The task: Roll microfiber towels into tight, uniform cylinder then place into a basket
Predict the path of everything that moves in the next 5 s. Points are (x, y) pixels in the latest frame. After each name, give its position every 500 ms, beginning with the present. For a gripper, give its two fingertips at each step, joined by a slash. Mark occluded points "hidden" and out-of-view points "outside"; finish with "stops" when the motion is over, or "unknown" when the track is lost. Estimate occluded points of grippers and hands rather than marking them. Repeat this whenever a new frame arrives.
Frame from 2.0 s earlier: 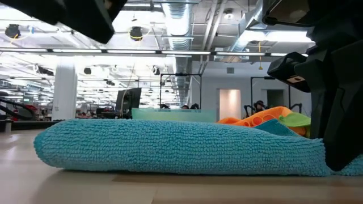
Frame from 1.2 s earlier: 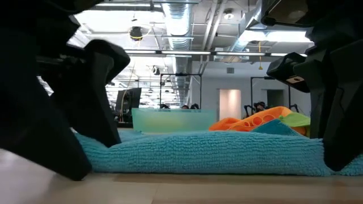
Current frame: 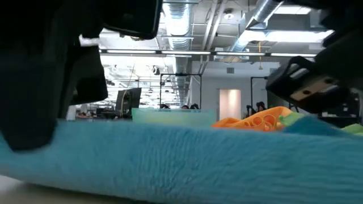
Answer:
light blue microfiber towel: (184, 163) (197, 161) (210, 159) (221, 158) (218, 159) (218, 130) (218, 130) (218, 130) (215, 146) (214, 156) (218, 155)
robot's left gripper: outside (50, 147)/(50, 146) (88, 159)/(89, 159) (106, 158)/(107, 157) (98, 160)/(98, 159) (92, 161)/(93, 160) (91, 160)/(92, 160) (89, 160)/(90, 159) (83, 158)/(83, 158) (86, 160)/(86, 159) (88, 170)/(83, 165)
robot's right gripper: outside outside outside outside outside outside outside outside/(280, 80) outside/(303, 138) outside/(342, 198) outside

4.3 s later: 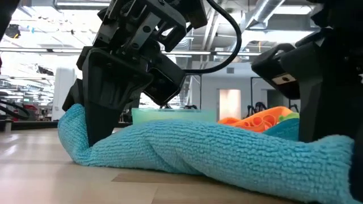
light blue microfiber towel: (213, 156) (217, 155) (221, 155) (224, 155) (225, 155) (231, 156) (237, 156) (242, 156) (245, 156) (238, 154) (231, 152)
robot's left gripper: (83, 158)/(84, 157) (82, 166)/(82, 163) (96, 156)/(86, 151) (96, 101)/(81, 100) (94, 105)/(69, 113) (113, 129)/(96, 139) (146, 118)/(138, 126) (155, 133)/(143, 139) (153, 141)/(140, 145) (148, 150)/(142, 153) (120, 158)/(120, 158)
robot's right gripper: outside/(324, 188) outside outside outside outside outside outside outside outside outside outside

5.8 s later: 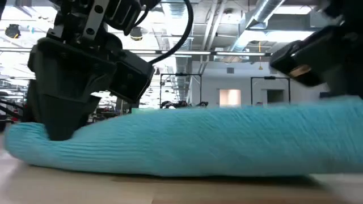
light blue microfiber towel: (190, 142) (174, 139) (165, 140) (150, 145) (138, 147) (133, 147) (130, 146) (129, 142) (133, 143) (141, 145) (150, 149)
robot's left gripper: (49, 154)/(50, 154) (42, 148)/(42, 147) (34, 145)/(34, 145) (27, 144)/(27, 144) (23, 147)/(23, 147) (18, 162)/(18, 147) (14, 174)/outside (36, 107)/(14, 87) (40, 86)/outside (66, 136)/(35, 151) (67, 160)/(44, 175)
robot's right gripper: outside outside (316, 78)/(258, 74) (272, 165)/(238, 147) (255, 182)/(231, 168) (247, 178)/(243, 176) (249, 180)/(246, 178) (253, 181)/(250, 180) (253, 182)/(251, 181) (262, 186)/(260, 185) (263, 187)/(260, 185)

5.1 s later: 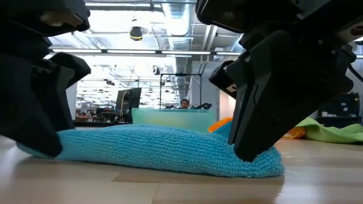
light blue microfiber towel: (152, 150) (147, 151) (169, 139) (139, 139) (127, 135) (123, 128) (119, 124) (116, 128) (104, 146) (102, 144) (99, 139)
robot's left gripper: (66, 162)/(52, 172) outside outside outside outside outside outside outside outside outside outside
robot's right gripper: (265, 184)/(262, 182) (317, 189)/(313, 188) outside/(353, 107) (275, 117)/(271, 119) (262, 120)/(251, 126) (277, 81)/(262, 92) outside (171, 70)/(165, 74) (178, 149)/(177, 147) (179, 151)/(178, 149) (181, 153)/(180, 151)

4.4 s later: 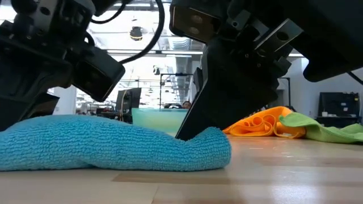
light blue microfiber towel: (102, 145) (99, 140) (96, 135) (96, 135) (99, 139) (107, 137) (113, 136) (112, 137) (109, 136) (109, 140) (116, 141)
robot's left gripper: outside outside (30, 82)/(17, 60) (48, 72)/(29, 57) (25, 131)/(10, 131) (18, 150)/(14, 150) (37, 159)/(34, 152) (40, 154)/(39, 154) (7, 158)/(7, 157) outside outside
robot's right gripper: (179, 150)/(178, 149) (180, 152)/(179, 150) (181, 154)/(180, 152) (181, 154)/(180, 151) (183, 155)/(181, 153) (186, 158)/(184, 156) (187, 158)/(185, 157) (186, 158)/(184, 156) (172, 145)/(172, 145) (189, 137)/(187, 139) (217, 131)/(208, 133)

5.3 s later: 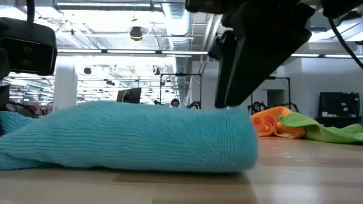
light blue microfiber towel: (125, 138) (129, 138) (131, 138) (131, 138) (132, 138) (132, 138) (132, 138) (133, 138) (133, 138) stops
robot's right gripper: (230, 102)/(218, 105) (287, 121)/(274, 117) (264, 38)/(256, 53) (273, 37)/(270, 55) (249, 53)/(247, 103) (231, 79)/(232, 139) (234, 79)/(235, 143) (207, 66)/(211, 138) (223, 119)/(224, 176) (257, 128)/(244, 187) (279, 113)/(256, 145)

